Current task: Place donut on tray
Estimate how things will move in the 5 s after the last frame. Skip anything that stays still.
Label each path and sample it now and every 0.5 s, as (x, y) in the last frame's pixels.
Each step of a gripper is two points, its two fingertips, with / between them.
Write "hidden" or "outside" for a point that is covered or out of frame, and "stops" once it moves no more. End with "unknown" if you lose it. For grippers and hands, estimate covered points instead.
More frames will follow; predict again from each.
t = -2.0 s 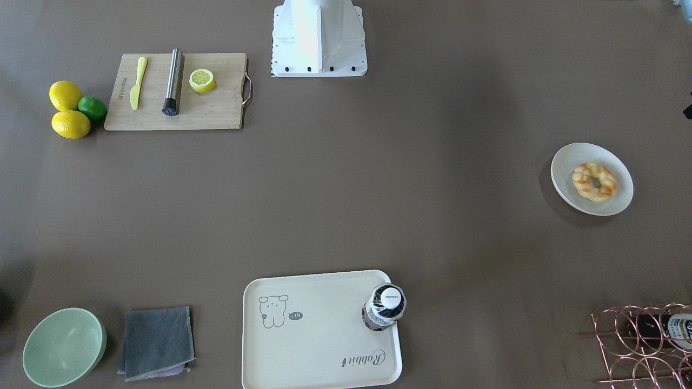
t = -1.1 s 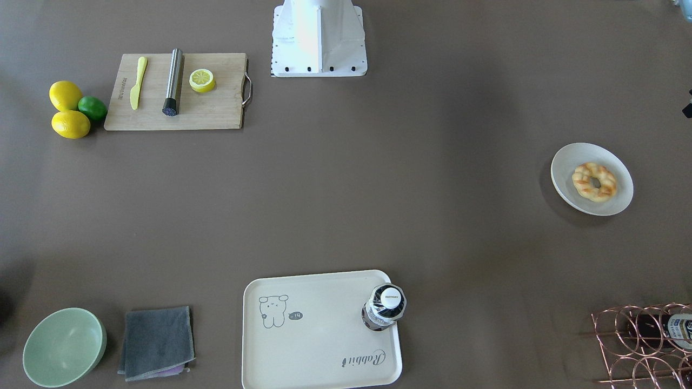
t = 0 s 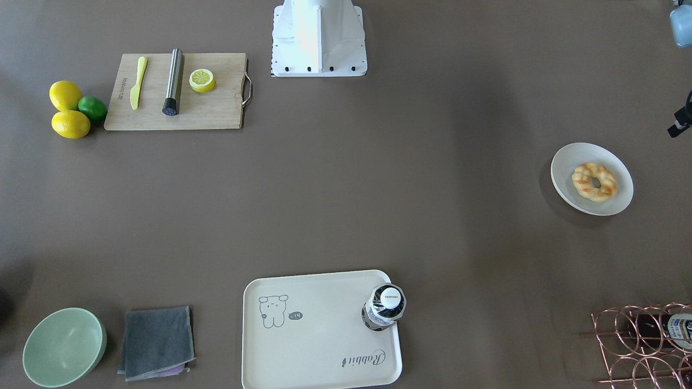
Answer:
white plate: (591, 179) (591, 179) (591, 179) (591, 179) (591, 179) (591, 179) (591, 179) (591, 179) (587, 180) (572, 184) (545, 191)
golden twisted donut: (595, 182) (595, 182) (595, 182) (595, 182) (595, 182) (595, 182) (595, 182) (595, 182) (591, 183) (575, 186) (548, 193)
robot's left gripper: outside/(670, 136) (691, 153)/(655, 151) (669, 164)/(635, 161) (663, 174)/(631, 171) (653, 179)/(624, 176) (646, 180)/(621, 177) (642, 181)/(620, 178) (633, 181)/(618, 179) (625, 181)/(623, 180) (610, 185)/(608, 185) (574, 187)/(573, 187)

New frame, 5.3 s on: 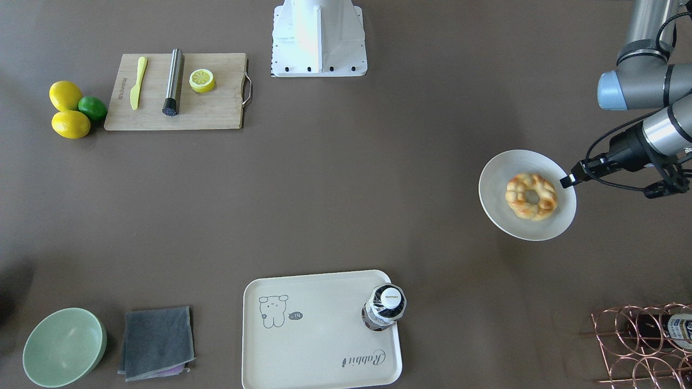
white plate: (528, 196) (441, 185) (390, 171) (330, 169) (291, 168) (281, 168) (270, 167) (264, 166) (263, 164) (264, 161) (265, 158)
golden twisted donut: (531, 197) (447, 187) (399, 174) (342, 172) (305, 171) (294, 171) (284, 170) (278, 169) (277, 168) (278, 166) (279, 162)
robot's left gripper: (528, 180)/(527, 180) (467, 167)/(466, 167) (409, 149)/(408, 149) (369, 144)/(368, 144) (333, 147)/(331, 147) (317, 145)/(315, 146) (312, 145)/(311, 146) (309, 144)/(308, 144) (309, 143)/(308, 144) (309, 142)/(307, 142) (317, 140)/(299, 144)
robot's right gripper: outside outside (40, 169)/outside (146, 178)/(100, 181) (203, 166)/(163, 166) (221, 154)/(183, 156) (230, 150)/(197, 152) (229, 151)/(202, 152) (223, 149)/(207, 150) (216, 149)/(214, 150) (217, 148)/(215, 148)

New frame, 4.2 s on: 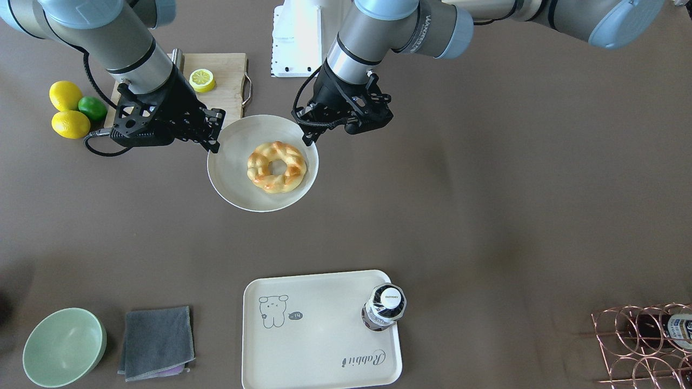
white plate: (263, 163) (264, 160) (266, 156) (273, 182) (281, 215) (282, 269) (284, 313) (293, 321) (302, 329) (306, 333) (306, 334)
golden twisted donut: (277, 168) (278, 164) (280, 161) (287, 187) (295, 220) (297, 275) (299, 320) (306, 329) (313, 338) stops
robot's left gripper: (309, 143)/(308, 143) (309, 142)/(306, 142) (326, 136)/(294, 143) (351, 126)/(318, 134) (380, 111)/(349, 118) (395, 103)/(365, 111) (400, 105)/(370, 114) (401, 105)/(371, 114) (401, 106)/(371, 114) (403, 106)/(373, 116) (431, 111)/(396, 120)
robot's right gripper: (216, 149)/(214, 150) (216, 149)/(215, 149) (218, 147)/(216, 147) (215, 156)/(213, 156) (239, 203)/(238, 202) (246, 265)/(245, 264) (255, 297)/(254, 296) (271, 297)/(270, 296) (278, 295)/(277, 294) (284, 306)/(265, 287) (246, 281)/(210, 262)

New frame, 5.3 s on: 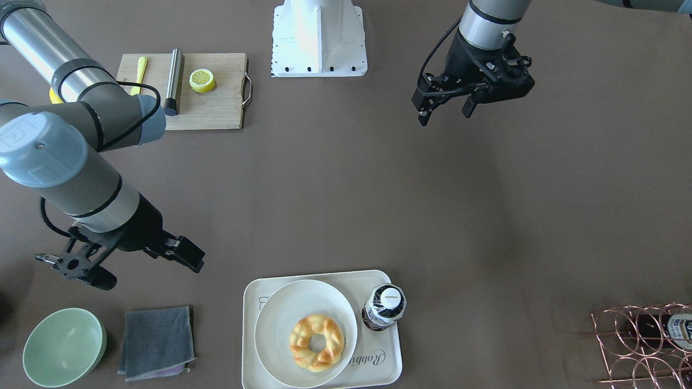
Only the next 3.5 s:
robot's left gripper: (471, 118)/(430, 124) (530, 130)/(484, 128) (608, 141)/(561, 134) outside/(652, 124) outside/(672, 117) outside/(676, 118) outside/(683, 120) outside/(690, 123)
robot's right gripper: (171, 261)/(131, 251) (30, 228)/outside outside outside outside outside outside outside

